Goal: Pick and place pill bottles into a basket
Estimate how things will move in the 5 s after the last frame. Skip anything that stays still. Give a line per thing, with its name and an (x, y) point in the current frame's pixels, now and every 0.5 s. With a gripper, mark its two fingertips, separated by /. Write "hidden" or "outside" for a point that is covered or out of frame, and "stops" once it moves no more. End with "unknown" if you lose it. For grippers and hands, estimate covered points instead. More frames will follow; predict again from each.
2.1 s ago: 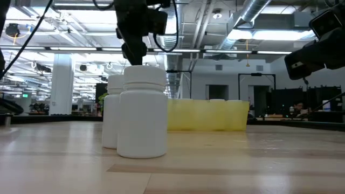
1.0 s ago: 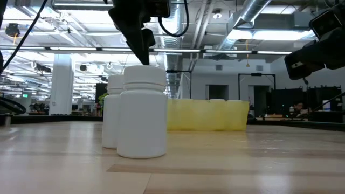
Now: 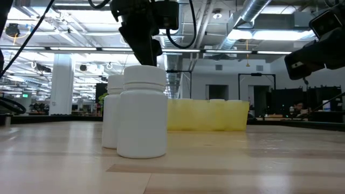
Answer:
white pill bottle: hidden hidden hidden hidden hidden hidden hidden hidden hidden (174, 65) (181, 60)
robot's left gripper: (157, 78)/(152, 70) (158, 93)/(152, 87) (154, 103)/(146, 99) (152, 104)/(145, 100) (151, 104)/(146, 101) (150, 103)/(146, 101) (150, 101)/(145, 97) (152, 98)/(146, 94) (164, 76)/(159, 72) (177, 56)/(174, 51) (182, 53)/(182, 50)

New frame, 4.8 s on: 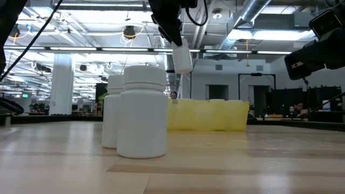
white pill bottle: (182, 56) (181, 65) (180, 75) (177, 86) (174, 98) (172, 104) (171, 104) hidden hidden hidden hidden
robot's left gripper: (181, 51)/(180, 46) (182, 58)/(182, 56) (179, 69)/(179, 67) (176, 81)/(177, 80) (173, 92)/(173, 90) (171, 96)/(170, 95) (170, 96)/(170, 95) (169, 103)/(168, 103) stops

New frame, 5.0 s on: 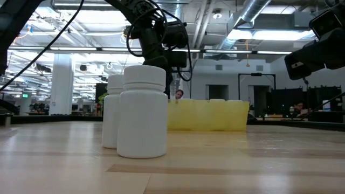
robot's left gripper: (170, 103)/(169, 103) (170, 103)/(169, 103) (170, 103)/(168, 103) (173, 103)/(171, 102) (179, 88)/(177, 88) (157, 43)/(152, 38) (123, 22)/(112, 6) (127, 44)/(129, 24) (163, 68)/(177, 60) (170, 78)/(181, 72) (168, 76)/(172, 71)

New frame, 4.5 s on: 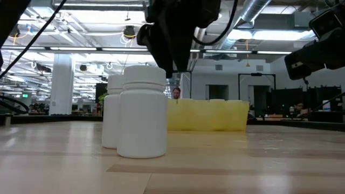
white pill bottle: hidden hidden hidden hidden hidden hidden hidden hidden hidden (167, 60) (176, 62)
robot's left gripper: (170, 78)/(181, 72) (168, 76)/(172, 71) (171, 80)/(171, 77) (174, 93)/(174, 91) (167, 103)/(166, 102) (157, 104)/(155, 103) (154, 104)/(152, 103) (154, 103)/(153, 103) (156, 99)/(154, 98) (167, 69)/(164, 65) (183, 51)/(182, 48)

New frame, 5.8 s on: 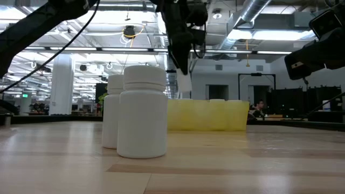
white pill bottle: (184, 80) (184, 95) (185, 101) (185, 103) hidden hidden hidden hidden hidden hidden hidden
robot's left gripper: (185, 75)/(186, 74) (186, 91)/(186, 90) (187, 97)/(188, 97) (187, 99)/(187, 99) (186, 105)/(186, 105) (188, 105)/(189, 105) (189, 108)/(190, 108) (189, 109)/(190, 110) (188, 111)/(188, 112) (189, 107)/(190, 107) (186, 87)/(186, 85)

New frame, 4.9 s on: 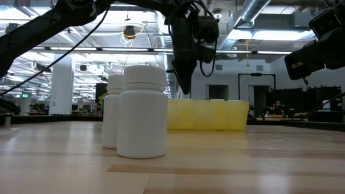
robot's left gripper: (187, 94)/(187, 93) (165, 45)/(163, 39) (93, 24)/(84, 8) (81, 61)/(53, 52) (128, 66)/(103, 61) (129, 63)/(102, 57) (124, 73)/(89, 69) (132, 82)/(97, 80) (142, 79)/(108, 78) (140, 91)/(105, 90) (141, 90)/(106, 89)

